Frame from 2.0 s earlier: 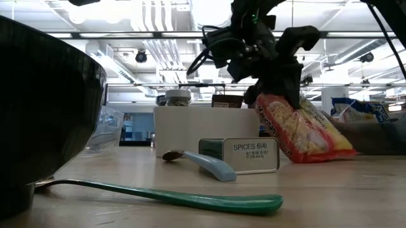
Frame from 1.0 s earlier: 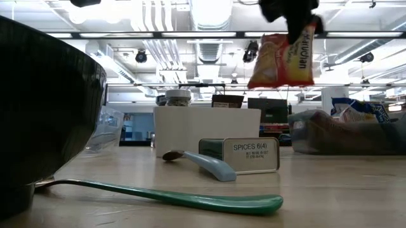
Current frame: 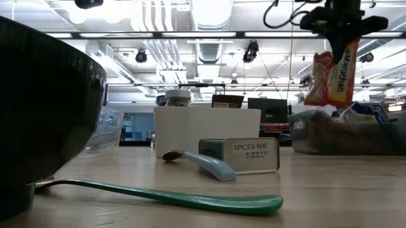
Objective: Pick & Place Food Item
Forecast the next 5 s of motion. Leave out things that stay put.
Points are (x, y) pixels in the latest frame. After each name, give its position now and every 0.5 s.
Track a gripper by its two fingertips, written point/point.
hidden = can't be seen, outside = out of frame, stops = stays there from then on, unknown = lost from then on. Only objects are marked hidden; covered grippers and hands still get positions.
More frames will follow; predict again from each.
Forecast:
Maruchan ramen packet: (332, 74) (340, 79) (353, 88) (373, 98) (377, 98) (380, 95) (383, 99) (376, 104) (368, 112) stops
robot's right gripper: (340, 62)/(341, 62) (342, 60)/(344, 60) (360, 76)/(362, 76) (388, 87)/(390, 87) (400, 88)/(403, 88) (398, 82)/(400, 82) (395, 80)/(398, 80) (375, 93)/(377, 93) (372, 100)/(378, 101) (355, 93)/(370, 98) (361, 81)/(383, 87)

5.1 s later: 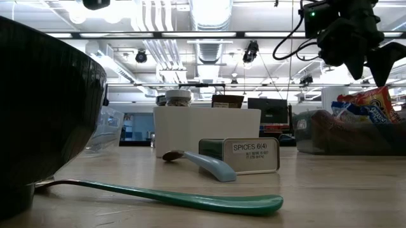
robot's left gripper: outside outside (182, 39)/(181, 29) (185, 48)/(181, 39) (192, 43)/(192, 33) (191, 61)/(187, 53) (189, 97)/(181, 91) (196, 101)/(185, 99) (193, 118)/(180, 112) (197, 121)/(183, 116) (203, 118)/(190, 112)
robot's right gripper: (360, 79)/(382, 86) (352, 73)/(375, 83) (353, 78)/(372, 86) (351, 78)/(371, 86) (351, 78)/(370, 86) (347, 78)/(367, 87) (346, 79)/(365, 87) (343, 79)/(362, 87) (343, 79)/(362, 87) (340, 79)/(359, 88) (339, 78)/(358, 88)

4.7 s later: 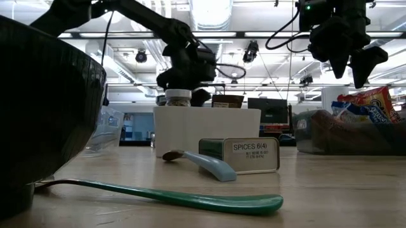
robot's left gripper: (198, 120)/(184, 114) (208, 117)/(195, 112) (212, 116)/(196, 113) (204, 118)/(196, 115) (206, 118)/(193, 116) (204, 129)/(189, 129) (201, 134)/(183, 136) (203, 135)/(185, 139) (196, 141)/(180, 144) (189, 129)/(184, 131) (200, 56)/(206, 38)
robot's right gripper: (339, 79)/(359, 88) (339, 78)/(358, 88) (339, 78)/(358, 88) (338, 78)/(357, 88) (336, 78)/(355, 88) (335, 78)/(354, 88) (332, 78)/(351, 88) (332, 78)/(351, 88) (332, 78)/(351, 88) (331, 78)/(350, 88) (329, 78)/(347, 88)

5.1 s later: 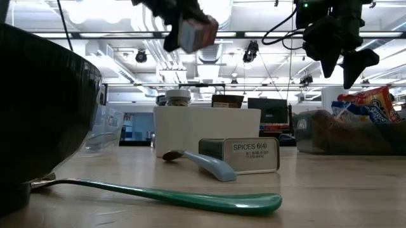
red spice tin: (199, 34) (197, 12) hidden hidden hidden hidden hidden hidden hidden hidden hidden
robot's left gripper: (201, 46)/(208, 26) (201, 24)/outside outside outside outside outside outside outside outside outside outside
robot's right gripper: (328, 78)/(347, 88) (313, 77)/(333, 88) outside/(248, 17) outside outside outside outside outside outside outside outside

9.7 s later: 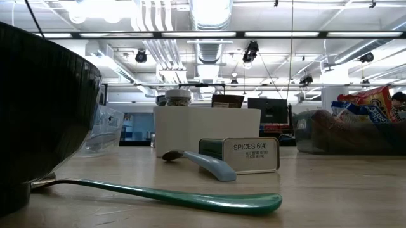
red spice tin: hidden hidden (233, 48) (229, 72) (225, 90) (227, 110) (231, 121) (233, 127) hidden hidden hidden
robot's right gripper: outside outside (239, 44)/(237, 54) (234, 67)/(229, 73) (230, 81)/(225, 86) (235, 100)/(228, 104) (236, 120)/(230, 122) (238, 125)/(231, 127) (244, 131)/(234, 132) (240, 104)/(231, 109) (232, 38)/(243, 58)

